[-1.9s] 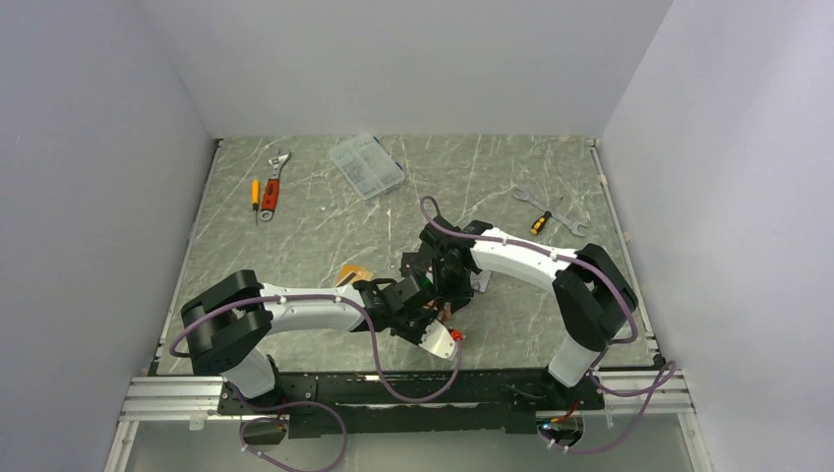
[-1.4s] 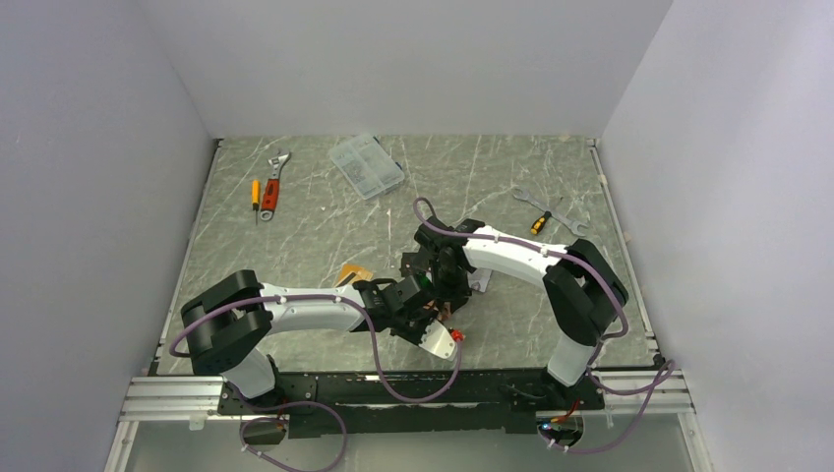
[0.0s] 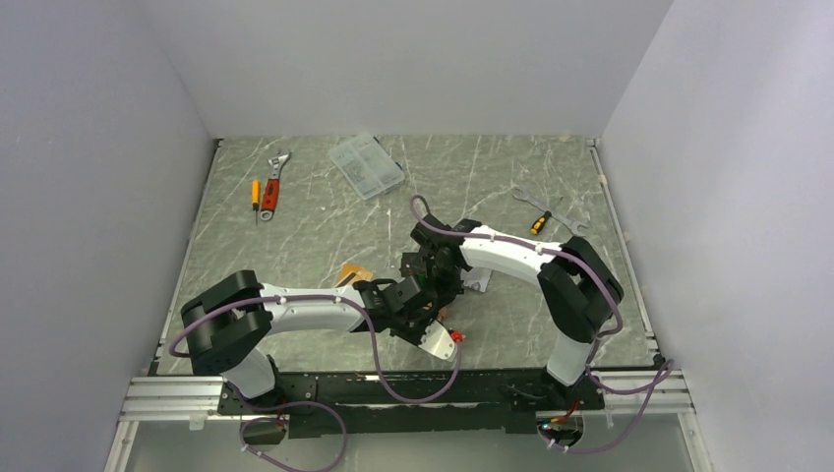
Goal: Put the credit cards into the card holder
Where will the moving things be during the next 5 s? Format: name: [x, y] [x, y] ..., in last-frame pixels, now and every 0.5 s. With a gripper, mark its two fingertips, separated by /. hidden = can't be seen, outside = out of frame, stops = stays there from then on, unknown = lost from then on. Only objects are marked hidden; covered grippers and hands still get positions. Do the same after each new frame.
brown leather card holder: [427, 312] [427, 312] [427, 312] hidden [426, 313] [426, 313] [426, 313] [423, 311] [413, 306] stops
robot's left gripper: [422, 328]/[422, 329] [422, 328]/[421, 329] [421, 328]/[421, 329] [422, 324]/[417, 335] [409, 273]/[400, 312] [366, 236]/[370, 273] [333, 220]/[346, 252] [326, 225]/[341, 254] [322, 234]/[339, 259] [304, 212]/[329, 231] [281, 222]/[310, 231]
robot's right gripper: [435, 309]/[435, 309] [433, 310]/[433, 310] [433, 311]/[433, 311] [433, 313]/[434, 313] [435, 316]/[435, 316] [435, 316]/[435, 316] [435, 317]/[436, 317] [432, 316]/[444, 312] [417, 307]/[452, 294] [398, 238]/[437, 230] [506, 222]/[544, 227]

